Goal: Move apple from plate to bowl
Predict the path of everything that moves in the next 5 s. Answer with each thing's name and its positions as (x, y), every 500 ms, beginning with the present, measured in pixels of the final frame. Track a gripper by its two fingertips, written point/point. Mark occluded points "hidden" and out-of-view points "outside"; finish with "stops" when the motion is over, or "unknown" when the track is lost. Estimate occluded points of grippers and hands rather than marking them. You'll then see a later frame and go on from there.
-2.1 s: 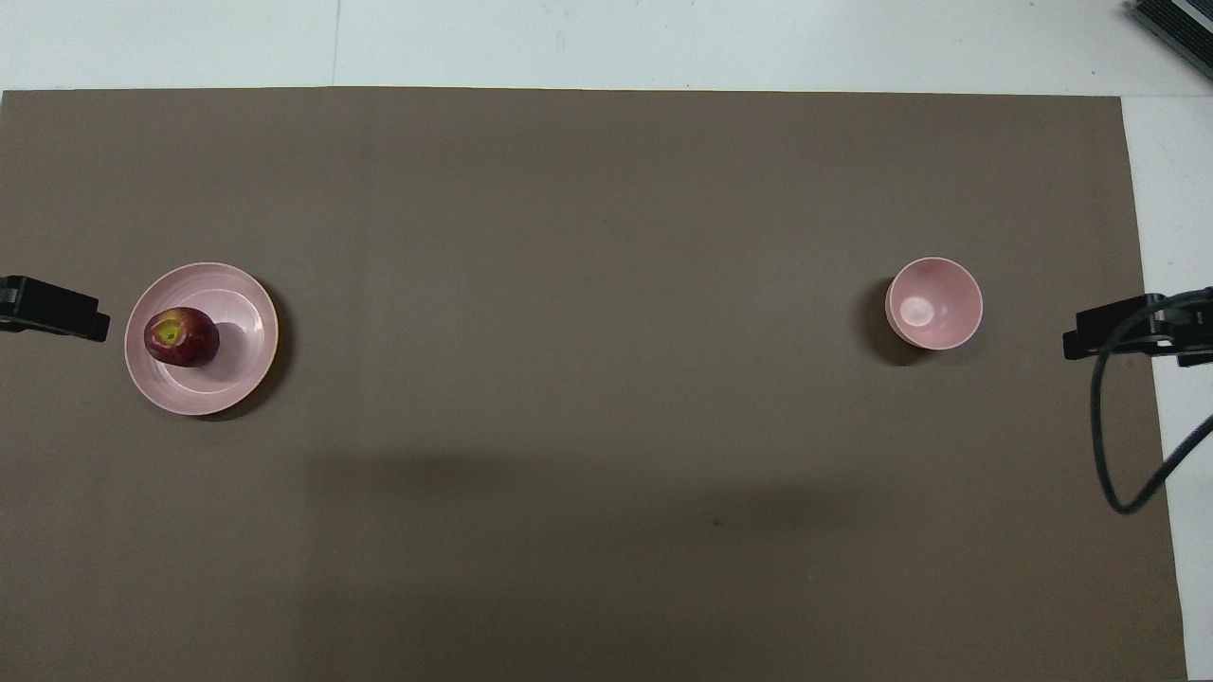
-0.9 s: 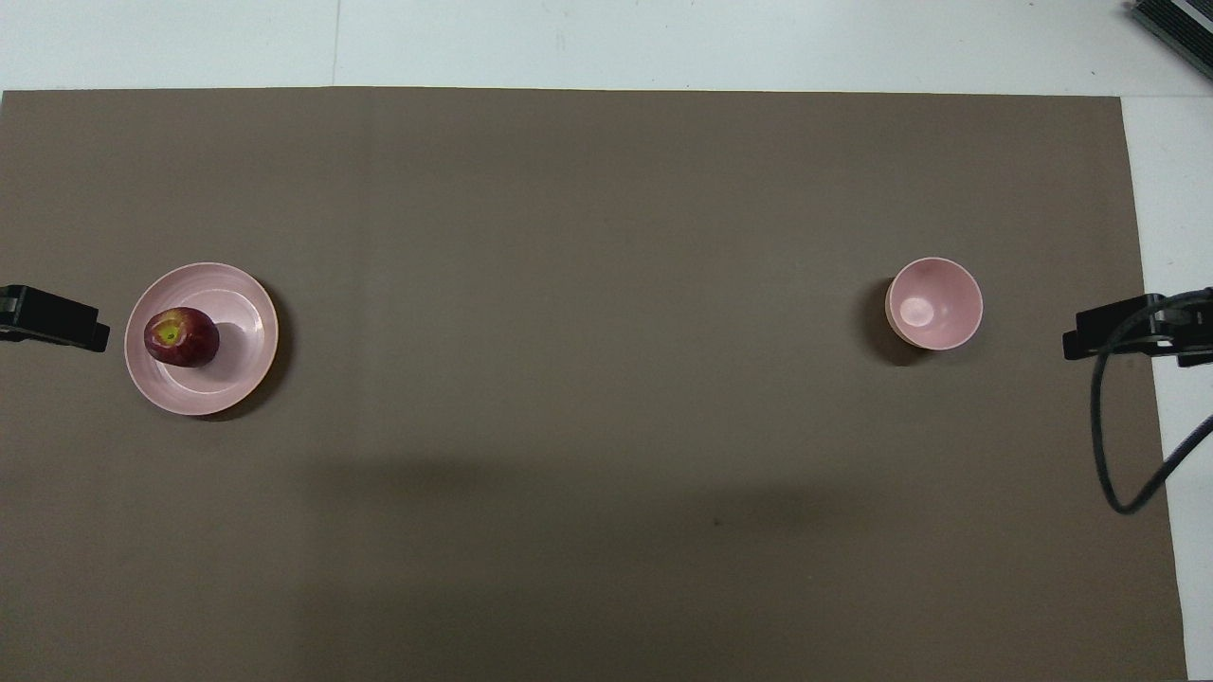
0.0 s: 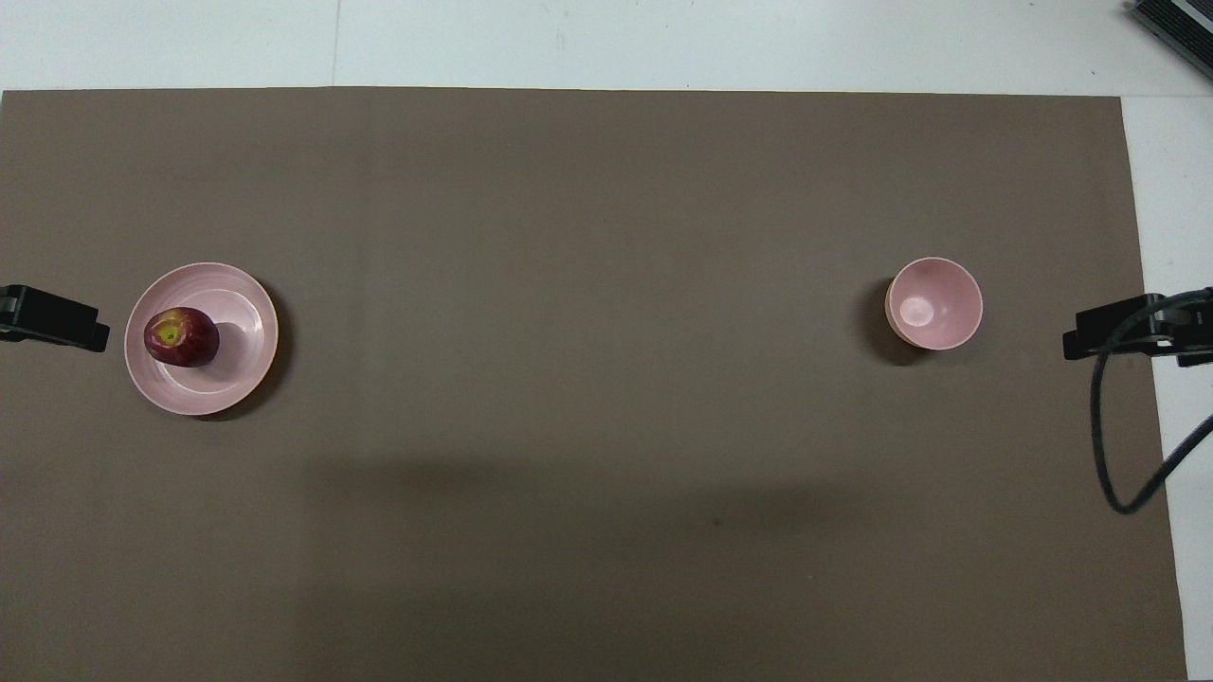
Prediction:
dark red apple: (182, 337) (182, 337) (182, 337) (182, 337) (182, 337) (182, 337) (183, 337) (179, 330) (171, 316) (224, 307) (273, 318)
robot's left gripper: (93, 337)/outside (94, 340)/outside (118, 357)/(14, 350) (156, 346)/(65, 344) (149, 338)/(65, 341) (205, 322)/(132, 325) (228, 337)/(159, 339) (218, 338)/(162, 340) (207, 311)/(146, 310) (274, 308)/(207, 302) (316, 331)/(251, 328)

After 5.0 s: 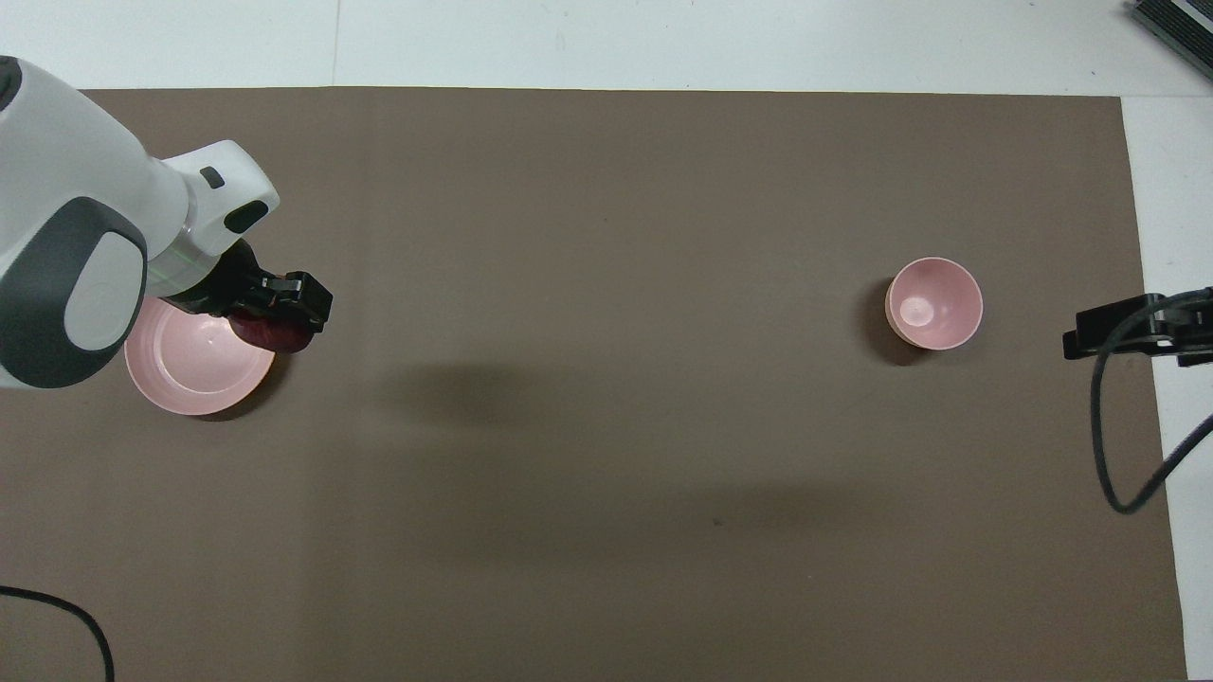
dark red apple: (273, 318) (271, 347) (364, 388) (540, 388) (677, 369) (743, 383) (817, 441) (855, 462) (860, 465) (864, 467) (883, 467)
robot's left gripper: (316, 331)/(251, 328) (326, 365)/(261, 367) (446, 380)/(387, 412) (566, 360)/(519, 419) (708, 328)/(686, 406) (772, 342)/(759, 428) (839, 395)/(828, 484) (877, 413)/(871, 506) (884, 414)/(880, 508) (884, 414)/(881, 508) (871, 395)/(868, 512)
robot's right gripper: (1179, 354)/(1073, 347) (1161, 348)/(1058, 341) (1072, 368)/(985, 367) (971, 401)/(901, 389) (904, 444)/(859, 415) (882, 465)/(842, 433) (872, 459)/(833, 420) (865, 467)/(825, 429) (865, 474)/(824, 438) (861, 473)/(824, 440) (897, 472)/(847, 452)

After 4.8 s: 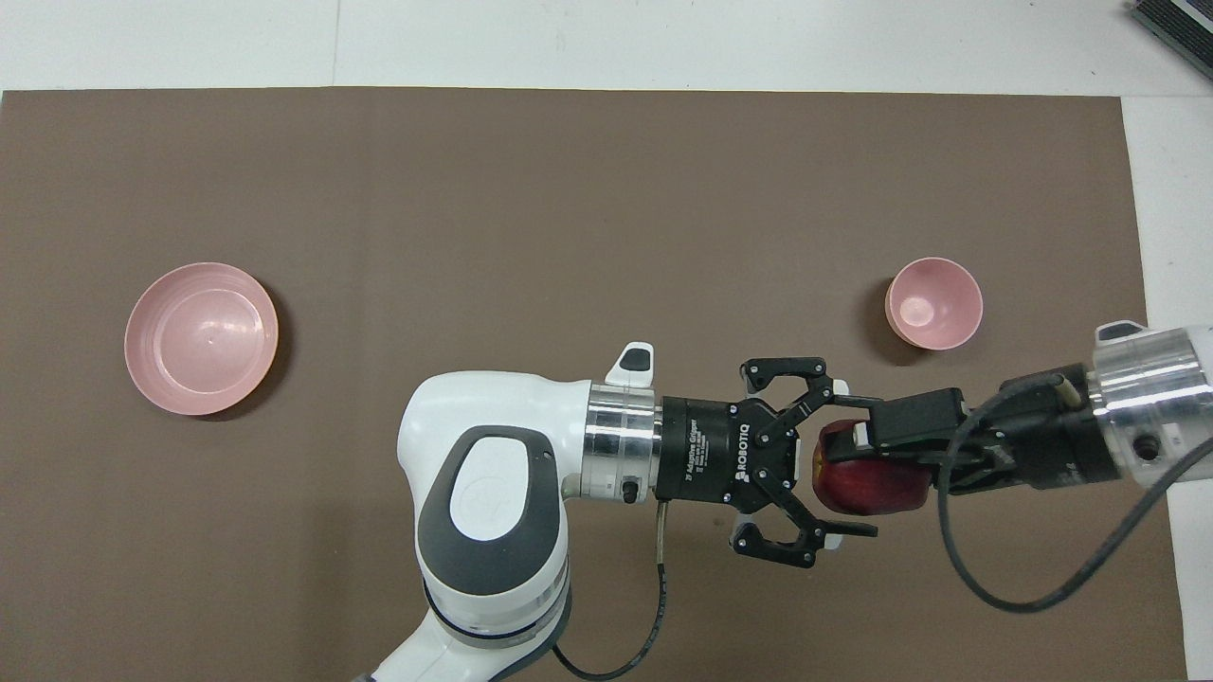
dark red apple: (872, 470) (898, 464) (950, 401) (960, 340) (954, 315) (950, 311) (942, 309) stops
robot's left gripper: (879, 404)/(874, 521) (828, 370)/(821, 481) (684, 335)/(659, 426) (552, 333)/(504, 397) (448, 330)/(380, 363) (286, 317)/(205, 317) (184, 317)/(87, 305) (135, 319)/(33, 310) (103, 371)/outside (113, 372)/(6, 373) (114, 338)/(6, 349)
robot's right gripper: (877, 475)/(832, 450) (942, 452)/(884, 436) (981, 399)/(915, 401) (993, 325)/(927, 342) (990, 304)/(929, 323) (983, 302)/(922, 321) (971, 303)/(912, 322) (968, 304)/(910, 323) (968, 305)/(910, 324) (972, 303)/(908, 324) (988, 286)/(920, 307)

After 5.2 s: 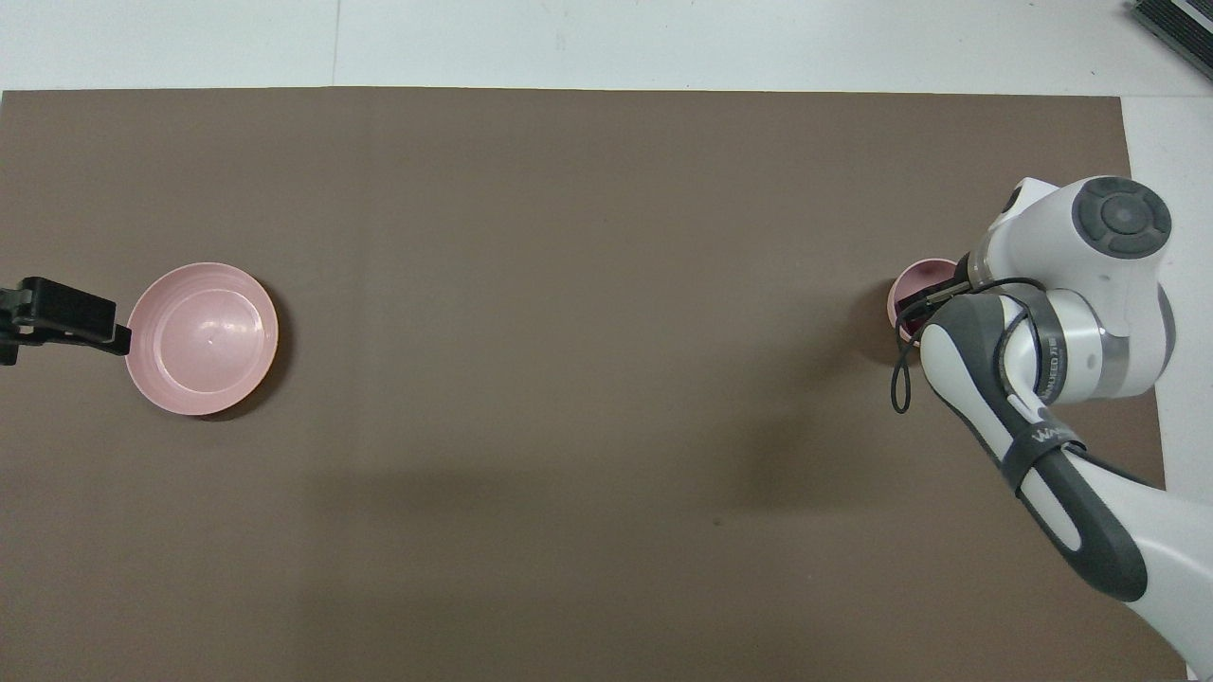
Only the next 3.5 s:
robot's right gripper: (1010, 280)/(938, 302) (1059, 299)/(974, 310) (1135, 327)/(1039, 333) outside/(1108, 366) outside/(1113, 369) outside/(1107, 366) stops

